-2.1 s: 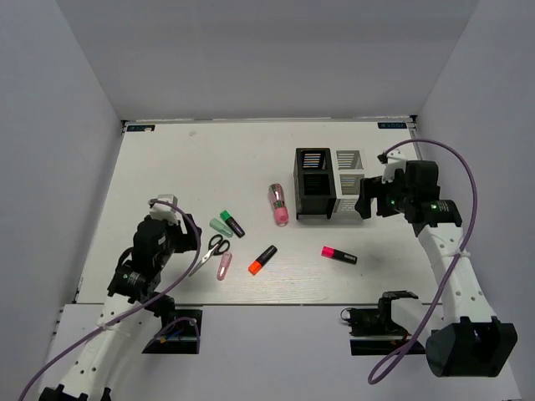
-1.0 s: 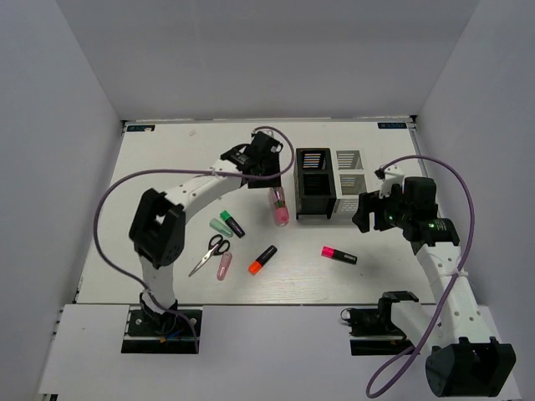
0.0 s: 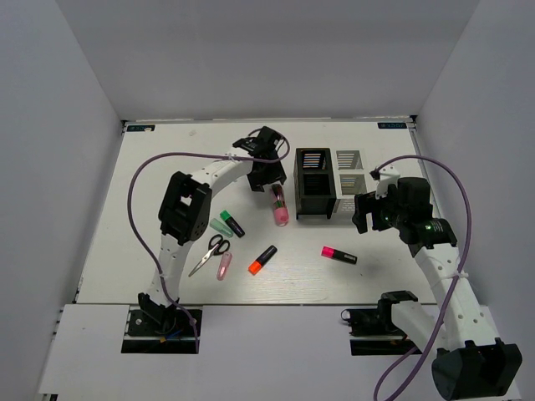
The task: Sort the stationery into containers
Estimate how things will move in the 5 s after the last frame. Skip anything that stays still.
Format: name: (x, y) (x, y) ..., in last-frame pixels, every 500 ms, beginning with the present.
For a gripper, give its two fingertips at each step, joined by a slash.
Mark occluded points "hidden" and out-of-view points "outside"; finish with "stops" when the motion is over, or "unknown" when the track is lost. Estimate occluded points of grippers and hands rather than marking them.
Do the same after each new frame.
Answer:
clear pen tube with pink cap: (278, 205) (278, 208) (273, 207) (276, 156) (312, 142) (317, 148) hidden (316, 160) stops
robot's left gripper: (264, 190)/(282, 184) (268, 198)/(282, 194) (261, 197)/(276, 194) (268, 134)/(284, 133) (316, 115)/(332, 121) (318, 119)/(333, 127) (311, 138)/(325, 145) (320, 131)/(320, 131) (227, 199)/(253, 211) (202, 242)/(227, 249) (199, 243)/(224, 248)
robot's right gripper: (354, 219)/(379, 211) (354, 219)/(379, 210) (354, 219)/(379, 210) (365, 217)/(365, 217) (365, 218)/(365, 218) (366, 216)/(366, 216) (367, 216)/(367, 216) (365, 217)/(365, 217) (337, 261)/(342, 245) (334, 264)/(339, 244) (329, 256)/(330, 249)

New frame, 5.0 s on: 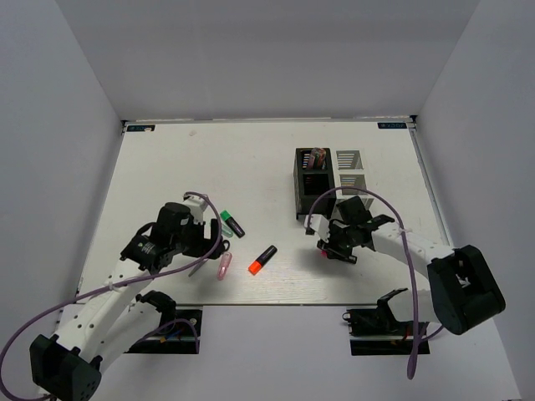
pink highlighter: (339, 256) (340, 248) (326, 178) hidden (346, 150) (345, 155) (343, 162) (343, 163) (343, 163) (343, 163) hidden
orange highlighter: (262, 260) (262, 260) (262, 260) (262, 260) (262, 260) (262, 260) (262, 260) (266, 251) (272, 238) (313, 193) (348, 159)
robot's left gripper: (199, 243)/(224, 248) (201, 244)/(225, 248) (204, 244)/(227, 249) (206, 246)/(229, 251) (206, 246)/(229, 251) (225, 249)/(228, 249) (253, 239)/(269, 252) (265, 242)/(274, 250) (265, 245)/(270, 250) (327, 166)/(332, 171) (358, 141)/(364, 145)
robot's right gripper: (329, 256)/(330, 249) (328, 256)/(329, 250) (318, 164)/(323, 158) (344, 133)/(350, 130) (343, 143)/(348, 142) (342, 146)/(351, 142) (356, 161)/(358, 161) (356, 191)/(359, 190) (354, 195)/(370, 189) (358, 203)/(365, 199) (370, 208)/(370, 208)

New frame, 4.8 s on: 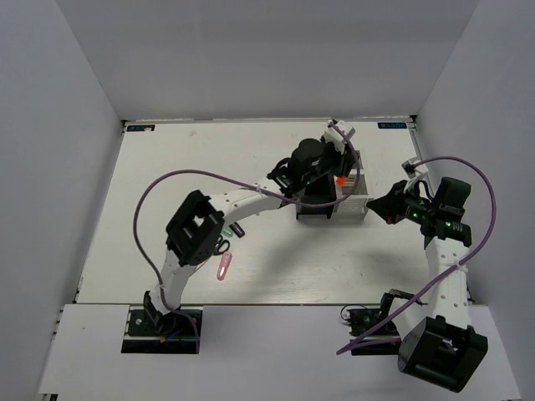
orange highlighter: (345, 170) (351, 146) (351, 151) (352, 161) stops
green highlighter: (232, 224) (232, 224) (232, 224) (232, 224) (232, 224) (232, 224) (234, 223) (234, 223) (234, 223) (254, 210) (312, 163)
robot's left gripper: (353, 152)/(359, 156) (356, 125)/(362, 128) (348, 133)/(354, 135) (352, 141)/(352, 141) (232, 192)/(251, 188) (220, 231)/(237, 223) (226, 214)/(240, 207) (223, 218)/(237, 211) (225, 219)/(235, 215) (236, 214)/(243, 212) (315, 151)/(322, 152)
robot's right gripper: (368, 203)/(368, 203) (372, 208)/(372, 208) (371, 209)/(371, 209) (368, 212)/(378, 206) (375, 196)/(381, 196) (388, 195)/(401, 196) (385, 199)/(399, 200) (385, 200)/(398, 200) (384, 199)/(398, 200) (382, 198)/(391, 198) (371, 203)/(371, 203)

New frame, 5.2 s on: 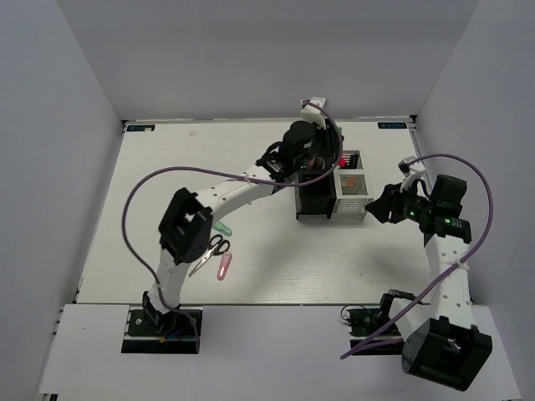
green highlighter: (338, 142) (350, 139) (350, 138) (352, 149) (354, 161) stops
robot's left gripper: (335, 136)/(342, 137) (348, 132)/(355, 133) (347, 131)/(354, 132) (343, 142)/(350, 142) (351, 136)/(351, 136) (263, 173)/(287, 174) (197, 236)/(215, 225) (210, 228)/(226, 217) (211, 229)/(220, 223) (223, 218)/(230, 216) (300, 169)/(307, 171)
robot's right gripper: (367, 206)/(377, 202) (370, 205)/(381, 202) (371, 205)/(385, 201) (372, 205)/(387, 200) (378, 204)/(381, 203) (370, 201)/(373, 200) (370, 199)/(370, 199) (368, 205)/(368, 205) (369, 204)/(369, 204) (366, 207)/(367, 206) (354, 211)/(370, 204)

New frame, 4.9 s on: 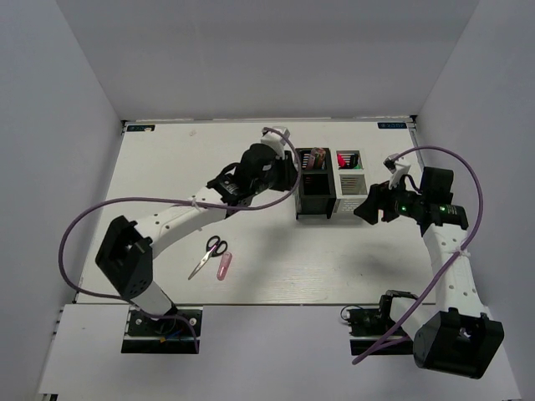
translucent pink cutter: (224, 267) (224, 267) (224, 267) (224, 267) (225, 266) (227, 266) (247, 251) (314, 186) hidden (314, 196) (314, 197)
robot's left gripper: (292, 174)/(299, 176) (321, 166)/(328, 168) (321, 170)/(321, 170) (237, 222)/(252, 224) (213, 265)/(227, 267) (226, 262)/(232, 262) (253, 244)/(255, 245) (322, 178)/(324, 180) (325, 167)/(327, 168) (318, 163)/(327, 169) (229, 189)/(235, 190)
robot's right gripper: (355, 210)/(370, 204) (354, 212)/(370, 204) (359, 210)/(366, 206) (360, 212)/(361, 211) (358, 213)/(365, 210) stops

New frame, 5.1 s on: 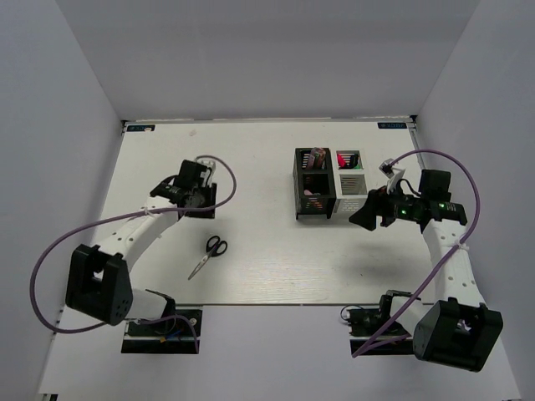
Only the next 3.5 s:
black-handled scissors: (210, 255) (210, 255) (214, 254) (282, 201) (338, 172) (352, 162) (350, 152) (353, 172)
robot's left gripper: (204, 213)/(215, 214) (209, 239)/(216, 239) (210, 239)/(210, 239) (269, 185)/(269, 185) (336, 153)/(336, 153) (350, 152)/(350, 152) (341, 137)/(341, 137) (349, 158)/(351, 158)
robot's right gripper: (350, 218)/(363, 210) (349, 218)/(363, 210) (350, 218)/(364, 209) (371, 212)/(371, 212) (409, 204)/(409, 204) (408, 204)/(408, 204) (406, 204)/(406, 204) (399, 204)/(410, 205)

